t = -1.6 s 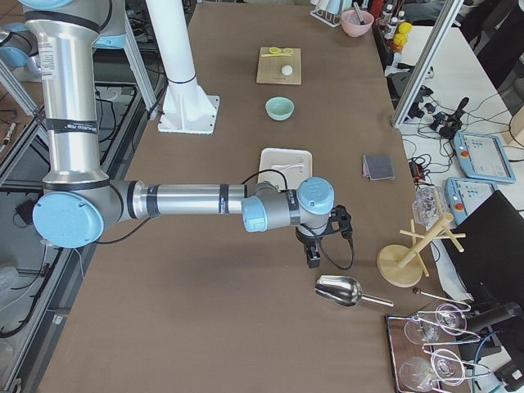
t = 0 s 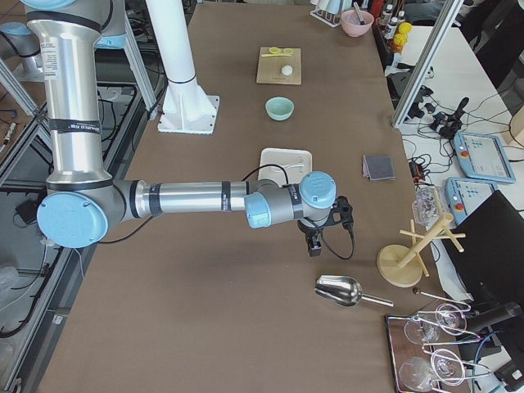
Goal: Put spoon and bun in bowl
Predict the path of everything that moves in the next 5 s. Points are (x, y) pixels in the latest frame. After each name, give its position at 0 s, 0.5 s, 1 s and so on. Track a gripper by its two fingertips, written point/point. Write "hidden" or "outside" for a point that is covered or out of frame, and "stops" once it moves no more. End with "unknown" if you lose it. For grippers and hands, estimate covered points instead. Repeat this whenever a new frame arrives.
white spoon: (290, 168) (290, 168) hidden (290, 168) (290, 168) (294, 157) (299, 142) (298, 123) (292, 112) (289, 111) (286, 111)
robot's left gripper: outside outside outside outside outside outside/(295, 4) (293, 14)/(295, 20) (291, 34)/(292, 40) (289, 51)/(289, 57) (286, 61)/(286, 68) (286, 68)/(285, 73)
robot's right gripper: (305, 223)/(311, 250) (306, 187)/(309, 210) (294, 163)/(296, 181) (288, 161)/(289, 174) (287, 165)/(287, 168) (289, 161)/(289, 162) (297, 141)/(297, 143) (299, 119)/(299, 120) (288, 109)/(288, 110) (283, 106)/(283, 108) (288, 104)/(288, 106)

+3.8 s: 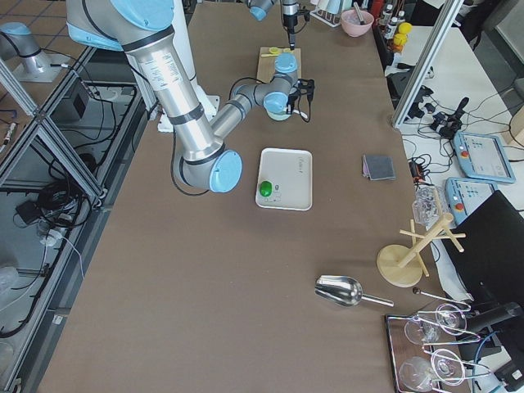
white round bun: hidden hidden (287, 70) (286, 76) (285, 83) (279, 104) stops
robot's left gripper: (290, 45)/(291, 51) (287, 58)/(287, 65) (286, 66)/(285, 72) (287, 71)/(286, 73) (289, 78)/(289, 79) (279, 90)/(280, 92) (284, 80)/(285, 84) (297, 41)/(296, 47) (297, 8)/(292, 15) outside/(288, 6) outside/(287, 6)
robot's right gripper: (292, 111)/(292, 112) (284, 108)/(284, 109) (286, 105)/(286, 106) (294, 98)/(292, 109) (303, 113)/(302, 130) (305, 133)/(304, 152) (308, 141)/(308, 161) (318, 169)/(320, 191) (319, 195)/(324, 218) (314, 204)/(321, 229) (314, 205)/(321, 229)

